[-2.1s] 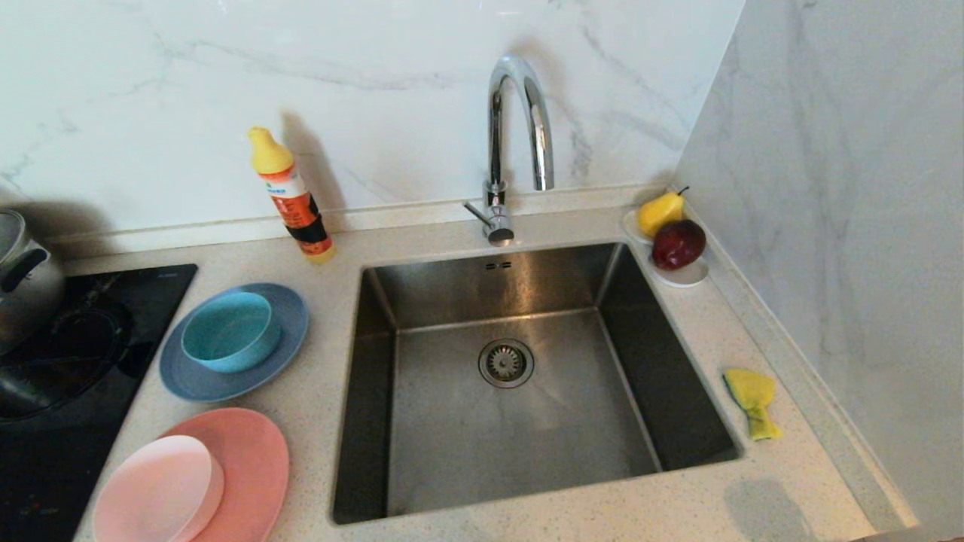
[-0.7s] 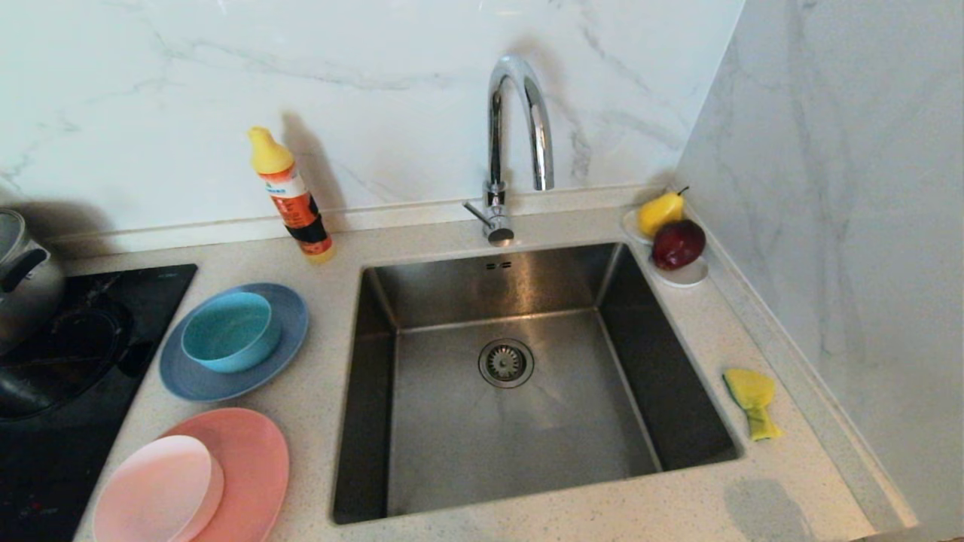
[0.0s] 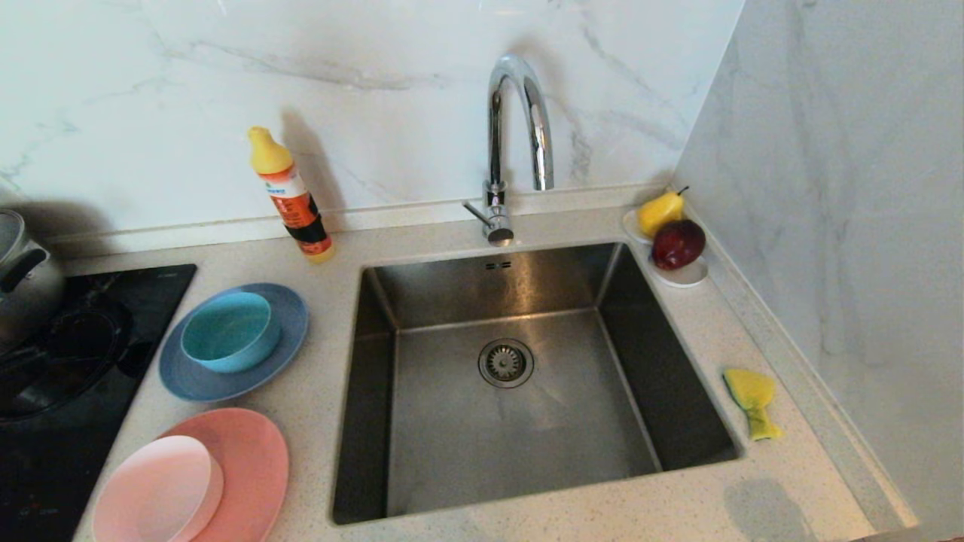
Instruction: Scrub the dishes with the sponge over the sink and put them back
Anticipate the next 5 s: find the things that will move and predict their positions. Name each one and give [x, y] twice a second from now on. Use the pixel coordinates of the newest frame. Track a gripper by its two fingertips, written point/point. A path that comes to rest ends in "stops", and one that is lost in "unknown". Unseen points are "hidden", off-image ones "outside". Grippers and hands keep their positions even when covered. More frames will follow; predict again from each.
robot's left gripper: [37, 359]/[38, 359] [200, 281]/[202, 281] [228, 291]/[265, 287] [228, 268]/[286, 257] [249, 254]/[310, 242] [267, 244]/[327, 232] [276, 234]/[334, 223] [281, 224]/[339, 213] [286, 219]/[343, 208] [289, 219]/[345, 208] [299, 214]/[330, 208]

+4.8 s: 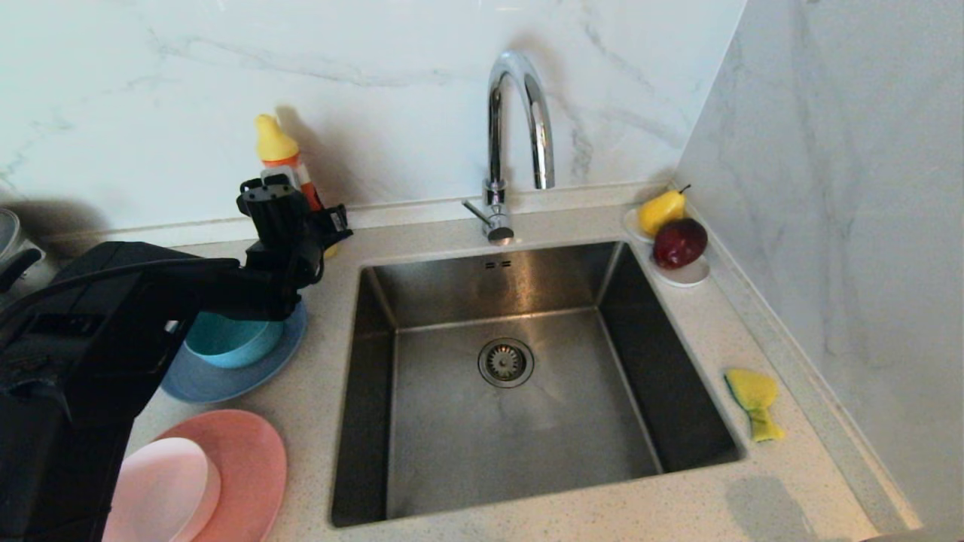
yellow and orange dish soap bottle: [300, 188] [303, 186] [288, 169] [244, 129] [134, 79] [23, 76] [104, 57] [276, 51] [420, 23] [606, 58] [760, 144]
robot's left gripper: [293, 215]/[336, 206] [302, 216]/[329, 210] [288, 197]/[317, 191] [260, 172]/[293, 165] [156, 121]/[208, 115] [32, 99]/[101, 123] [155, 94]/[214, 132] [288, 108]/[335, 156] [402, 37]/[452, 86] [532, 75]/[579, 127] [621, 153]/[663, 205]

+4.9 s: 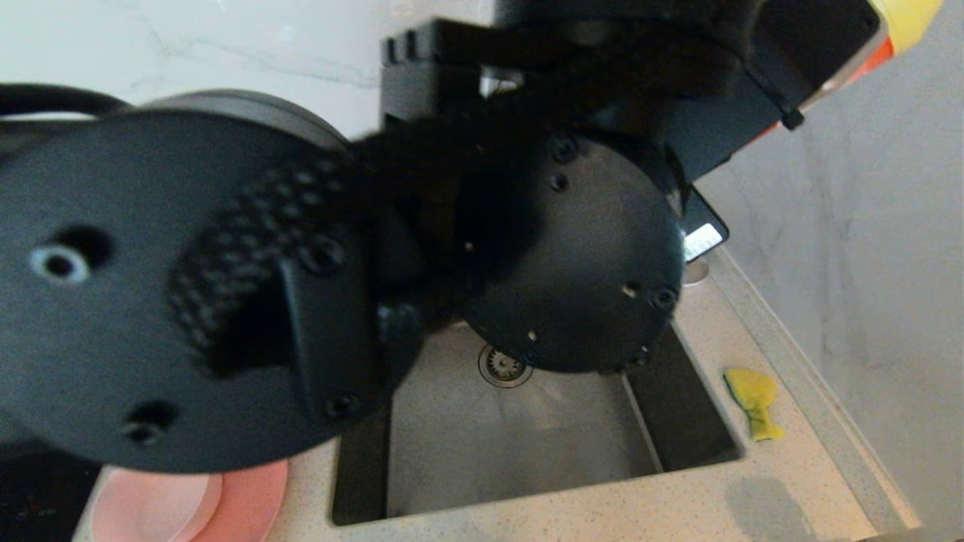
yellow and orange dish soap bottle: [753, 128] [803, 248] [761, 324] [725, 382] [709, 408] [697, 423] [690, 434] [687, 440] [684, 447] [681, 444] [669, 415]
robot's left gripper: [611, 137]/[654, 189] [657, 243]/[690, 292] [662, 317]/[687, 361] [642, 354]/[655, 395] [633, 374]/[640, 413] [621, 386]/[623, 424] [618, 398]/[619, 434] [617, 402]/[616, 437] [616, 404]/[614, 439] [616, 401]/[615, 436] [607, 379]/[610, 411]

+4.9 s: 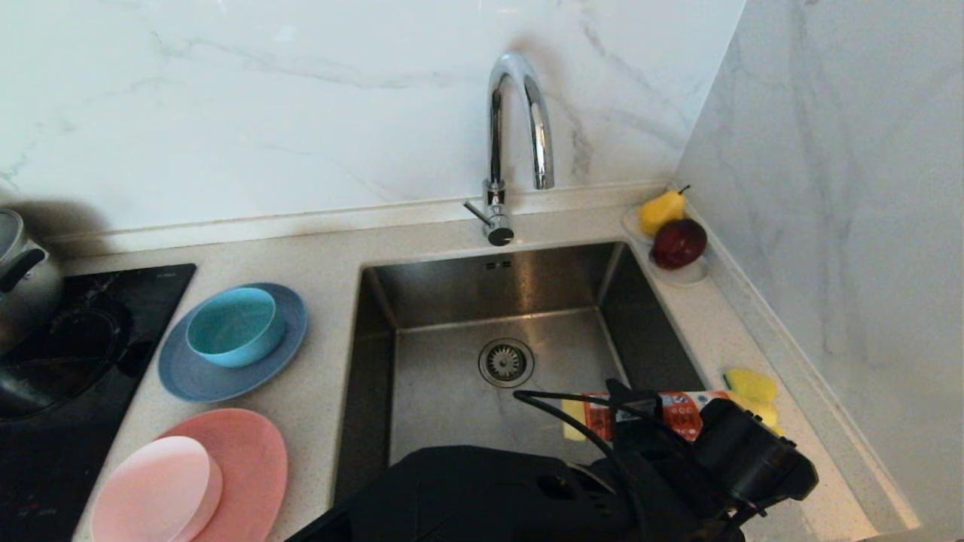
yellow and orange dish soap bottle: [670, 417] [662, 399] [661, 386] [663, 383] [667, 381] [676, 375] [685, 369] [734, 315] [783, 135] [583, 11] [440, 25]
robot's left gripper: [610, 381]/[612, 413] [604, 359]/[604, 391] [610, 345]/[606, 376] [614, 343]/[609, 373] [615, 349]/[609, 379] [616, 348]/[612, 378] [623, 338]/[626, 367] [656, 294]/[673, 325] [669, 154]/[711, 188] outside outside

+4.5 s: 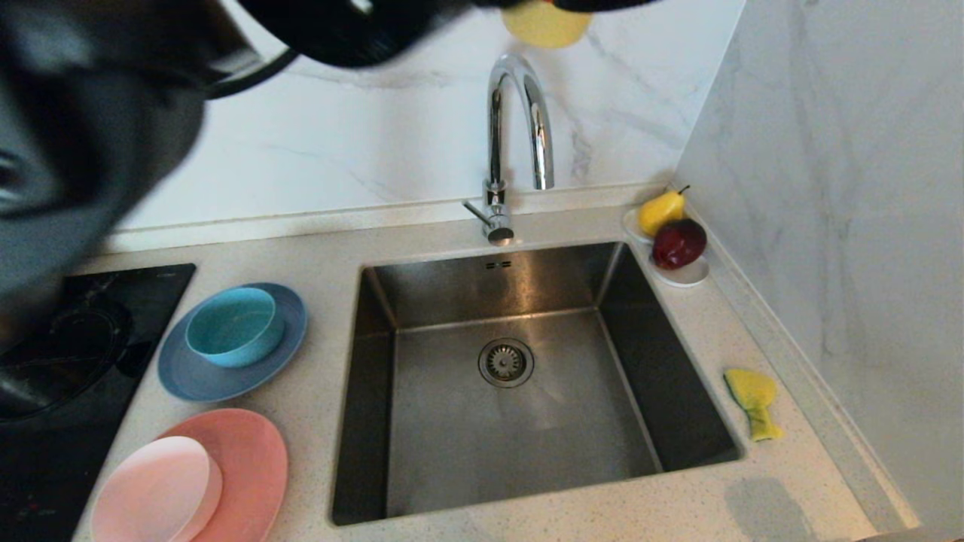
yellow and orange dish soap bottle: [569, 3] [431, 27] [292, 50] [166, 75] [219, 117] [271, 159] [306, 189] [315, 200] [312, 203] [310, 197] [310, 193]
robot's left gripper: outside outside outside [172, 125]/[222, 111] [255, 184]/[292, 171] [284, 201]/[316, 189] [288, 212]/[318, 201] [297, 224]/[326, 213] [294, 226]/[322, 215] [294, 221]/[322, 209] [293, 215]/[321, 202]

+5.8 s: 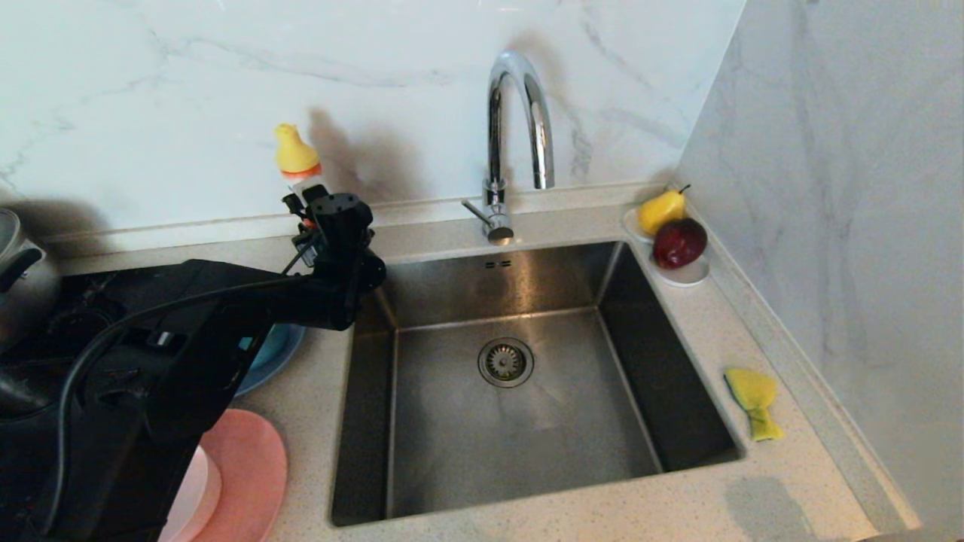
robot's left gripper: [301, 225]/[328, 213] [295, 227]/[333, 210] [275, 208]/[327, 185] [218, 149]/[287, 119] [148, 66]/[217, 39] outside [235, 25]/[236, 24] [369, 83]/[370, 83] [435, 137]/[436, 137] [460, 175]/[460, 174] [464, 188]/[465, 188]

